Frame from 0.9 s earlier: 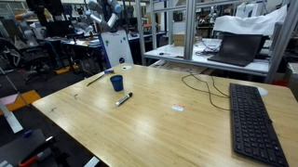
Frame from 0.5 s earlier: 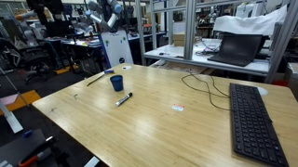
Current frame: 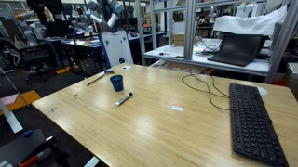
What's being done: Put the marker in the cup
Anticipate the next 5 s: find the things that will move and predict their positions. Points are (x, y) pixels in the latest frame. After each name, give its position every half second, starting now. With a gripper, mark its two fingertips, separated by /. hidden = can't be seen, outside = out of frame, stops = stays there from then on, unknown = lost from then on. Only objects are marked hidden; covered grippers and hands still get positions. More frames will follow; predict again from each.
gripper: (62, 26)/(47, 24) (62, 26)/(47, 24) (64, 32)/(50, 30) (87, 54)/(74, 51) (101, 60)/(89, 58) (113, 66)/(100, 64) (114, 68)/(102, 66) (120, 79)/(108, 75) (128, 92)/(117, 86) (133, 94)/(122, 88) (133, 96)/(123, 92)

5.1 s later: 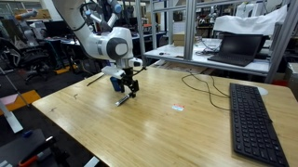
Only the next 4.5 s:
black and white marker: (124, 99) (124, 99) (123, 99) (123, 92) (121, 71) (115, 64) (117, 70) (115, 77) stops
gripper: (134, 97)/(123, 92) (133, 98)/(125, 95) (130, 96)/(127, 95) (131, 89)/(129, 88) (127, 66)/(124, 66) (119, 59)/(117, 59) (121, 64)/(119, 64) (119, 68)/(115, 68) (122, 71)/(112, 69) (125, 66)/(114, 64)

